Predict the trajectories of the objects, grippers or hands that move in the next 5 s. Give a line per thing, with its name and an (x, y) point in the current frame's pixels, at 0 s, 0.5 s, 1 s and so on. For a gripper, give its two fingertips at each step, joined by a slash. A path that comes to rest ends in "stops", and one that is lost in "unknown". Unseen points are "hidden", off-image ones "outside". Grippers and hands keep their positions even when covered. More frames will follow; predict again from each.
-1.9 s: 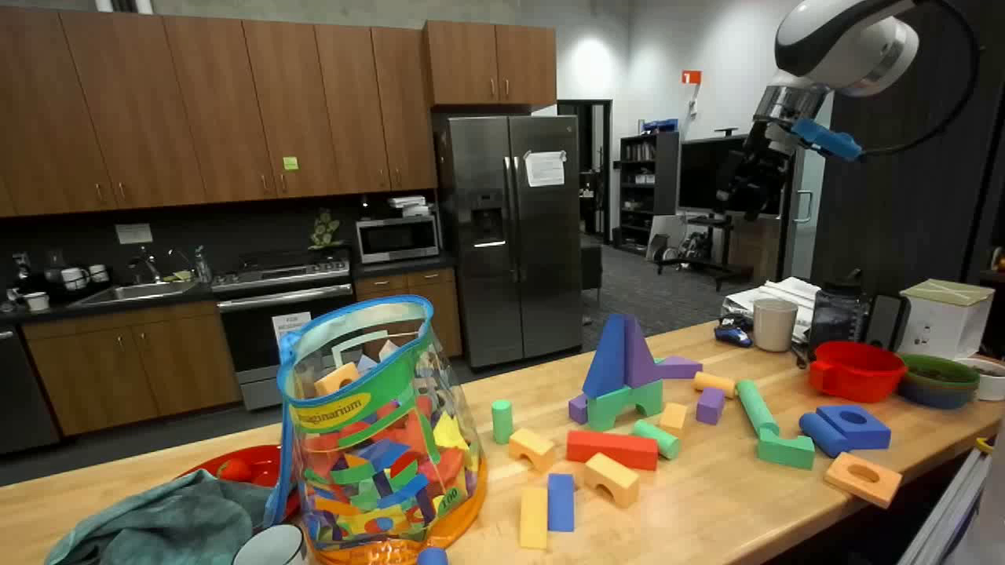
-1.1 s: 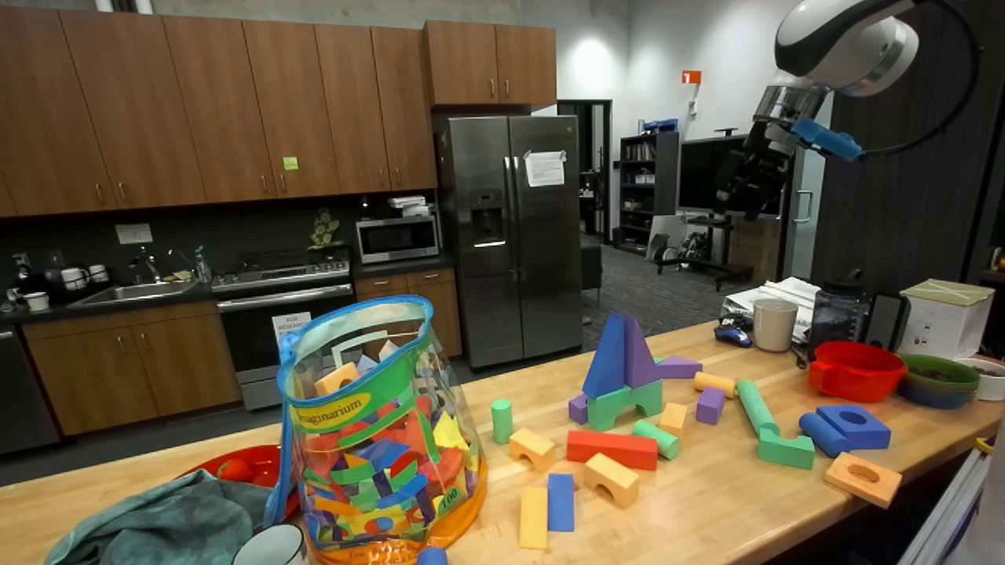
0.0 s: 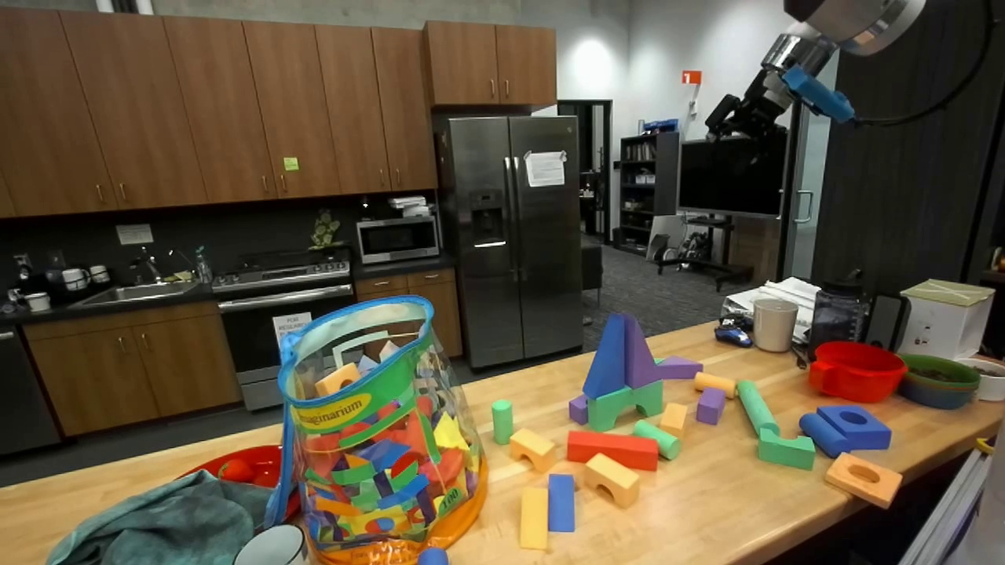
gripper: (737, 174)/(706, 159) (783, 207)/(749, 190) (797, 249)/(761, 243) (809, 269)/(771, 266) (815, 274)/(778, 272) (805, 282)/(774, 279) (803, 280)/(772, 277) (803, 281)/(772, 277) (792, 308)/(761, 307) (761, 333)/(729, 338) (770, 347)/(732, 350)

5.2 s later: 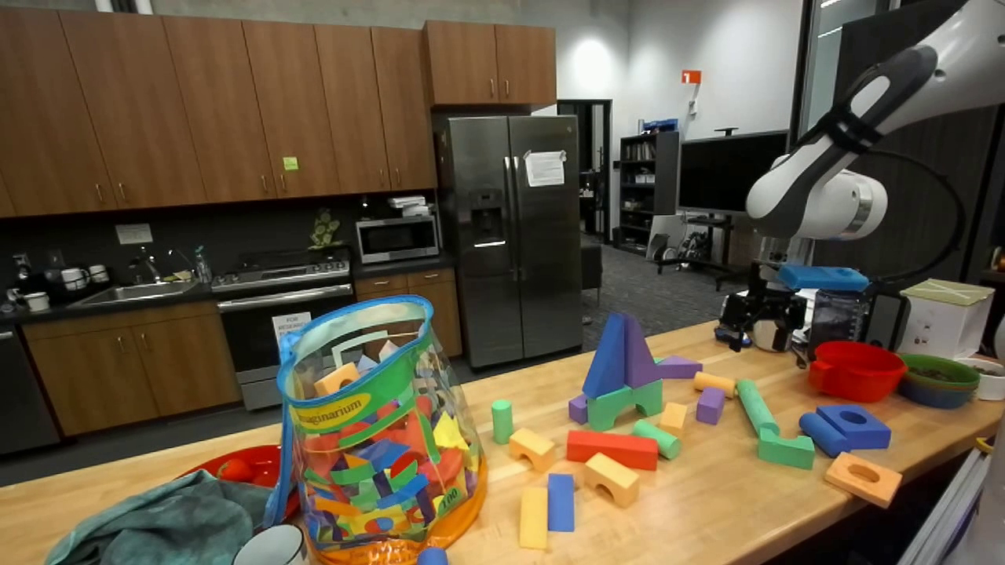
gripper: (775, 351)/(736, 352) (767, 352)/(724, 342) (760, 357)/(720, 349) (757, 363)/(718, 356) (741, 339)/(706, 337) (714, 333)/(682, 337) (701, 325)/(673, 329) (696, 319)/(669, 322) (699, 335)/(672, 338) (722, 390)/(693, 398) (726, 393)/(697, 401)

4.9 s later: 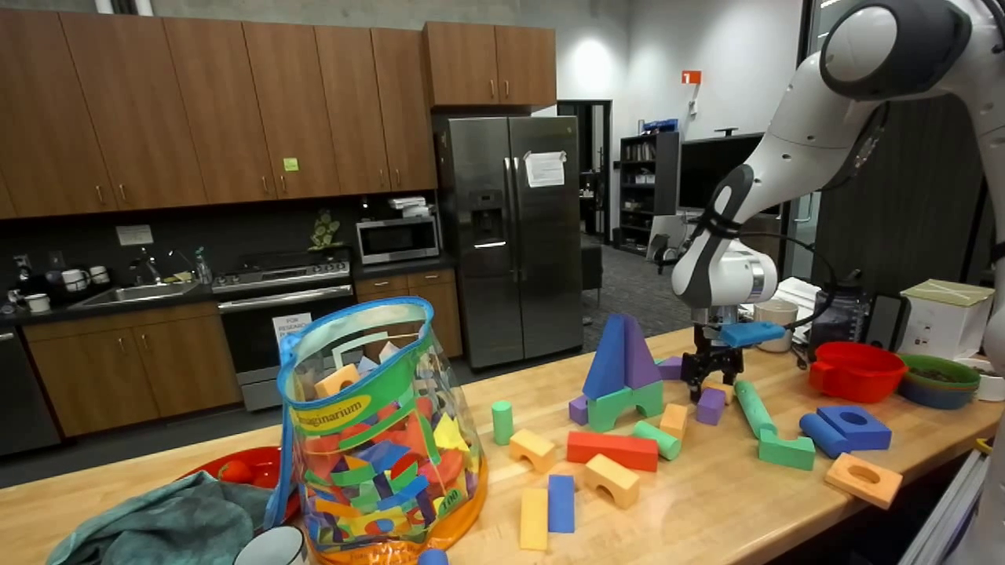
gripper: (726, 393)/(697, 401) (726, 393)/(697, 401) (726, 393)/(697, 401) (726, 393)/(697, 401) (726, 393)/(697, 401) (726, 393)/(697, 401) (726, 393)/(697, 401) (725, 391)/(695, 398) (726, 347)/(696, 352) stops

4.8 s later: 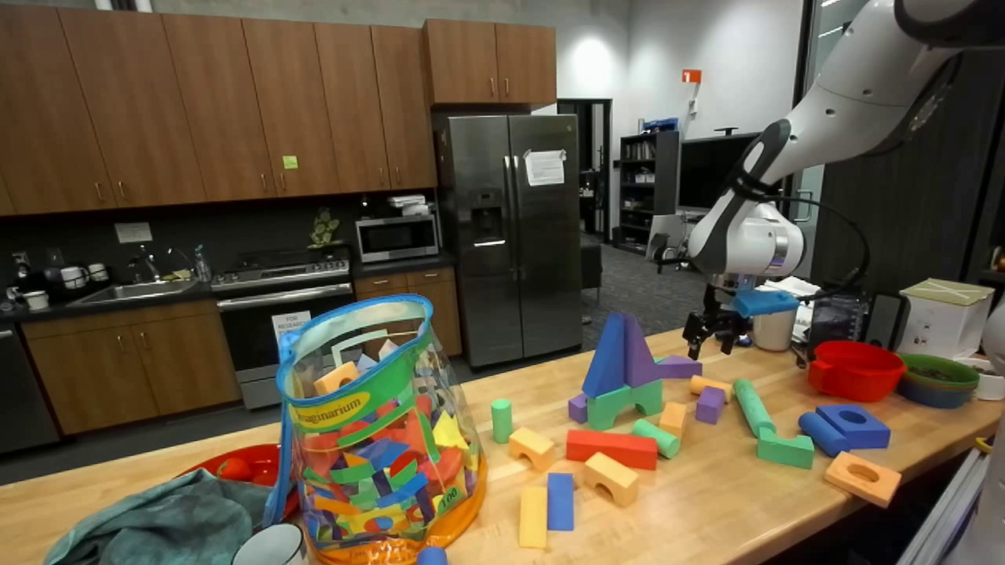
gripper: (724, 354)/(694, 360) (724, 354)/(694, 360) (733, 360)/(703, 365) (749, 361)/(716, 367) (761, 366)/(728, 374) (765, 374)/(731, 382) (767, 380)/(733, 389) (766, 380)/(734, 390) (763, 380)/(733, 390) (762, 379)/(734, 391) (772, 390)/(746, 400)

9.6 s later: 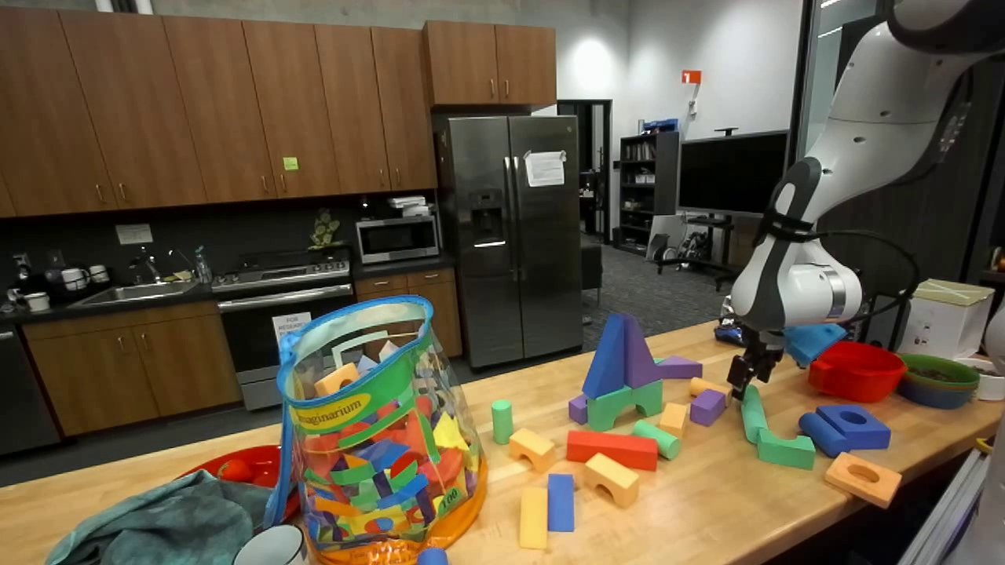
gripper: (761, 381)/(738, 398) (760, 381)/(738, 398) (760, 381)/(737, 398) (755, 375)/(732, 391) (739, 366)/(723, 376) (743, 361)/(721, 375) (743, 361)/(721, 375) (744, 361)/(720, 375) (762, 370)/(726, 377) (773, 379)/(732, 382) (771, 389)/(728, 390)

